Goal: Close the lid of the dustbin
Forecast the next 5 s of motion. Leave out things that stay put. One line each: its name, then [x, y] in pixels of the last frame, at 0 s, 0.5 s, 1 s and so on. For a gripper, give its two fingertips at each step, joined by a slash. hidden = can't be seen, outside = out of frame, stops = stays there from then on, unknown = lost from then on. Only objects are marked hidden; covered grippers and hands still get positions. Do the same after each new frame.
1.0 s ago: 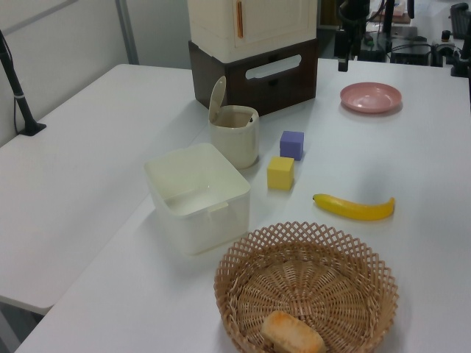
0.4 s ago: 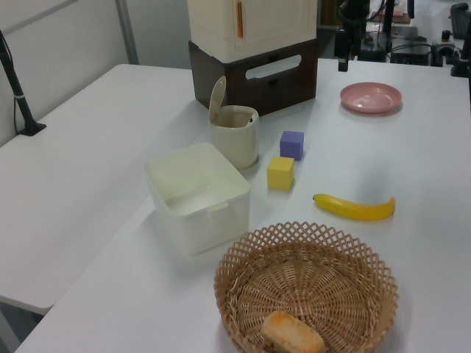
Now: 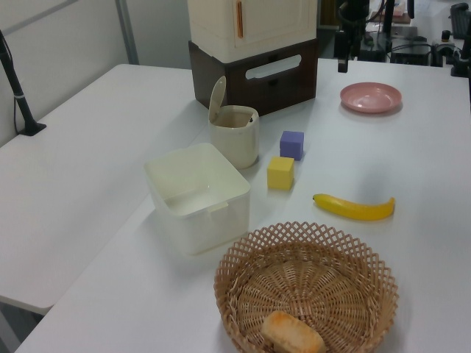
gripper: [355, 57]/[343, 72] [354, 59]/[343, 75] [350, 69]/[347, 75] [345, 71]/[345, 71] [308, 54]/[308, 54] [258, 37]/[258, 37] [227, 37]/[227, 37] [207, 60]/[207, 60] [205, 66]/[205, 66] [212, 79]/[211, 79] [218, 86]/[218, 86]

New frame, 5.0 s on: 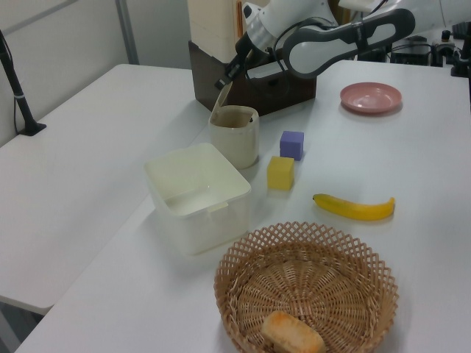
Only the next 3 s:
cream dustbin lid: [221, 101] [225, 103] [232, 115] stops
gripper: [218, 86]/[218, 86] [228, 93]/[228, 93] [239, 112]/[239, 112] [240, 117]/[239, 117] [259, 92]/[259, 92] [316, 79]/[316, 79] [340, 72]/[336, 80]

